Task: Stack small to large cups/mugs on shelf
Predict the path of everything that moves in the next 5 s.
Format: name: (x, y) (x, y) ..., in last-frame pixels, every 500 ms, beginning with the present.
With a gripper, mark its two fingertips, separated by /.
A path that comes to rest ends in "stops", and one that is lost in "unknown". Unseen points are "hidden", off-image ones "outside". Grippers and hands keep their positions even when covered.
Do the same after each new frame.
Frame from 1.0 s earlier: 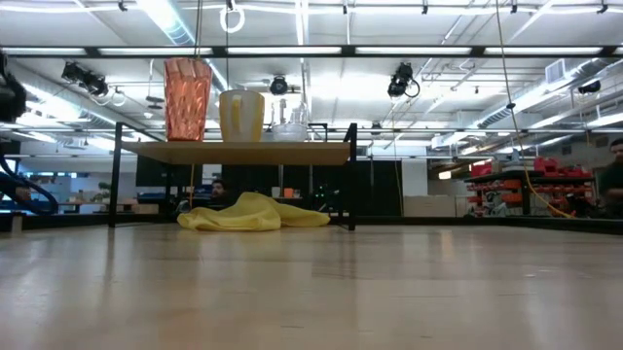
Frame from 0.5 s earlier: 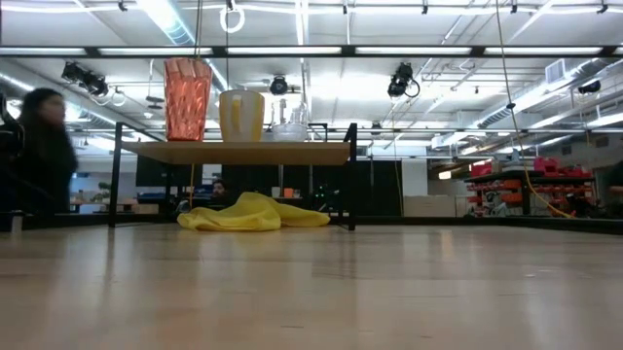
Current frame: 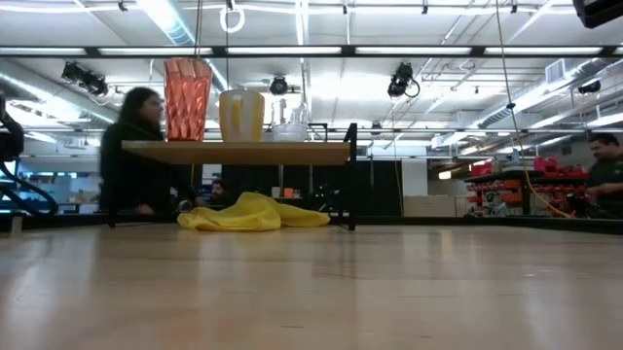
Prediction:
robot's left gripper: outside outside outside outside (110, 56)/(96, 51) (109, 78)/(96, 74) stops
robot's right gripper: outside outside outside outside (516, 26)/(514, 27) (515, 38)/(513, 39) stops

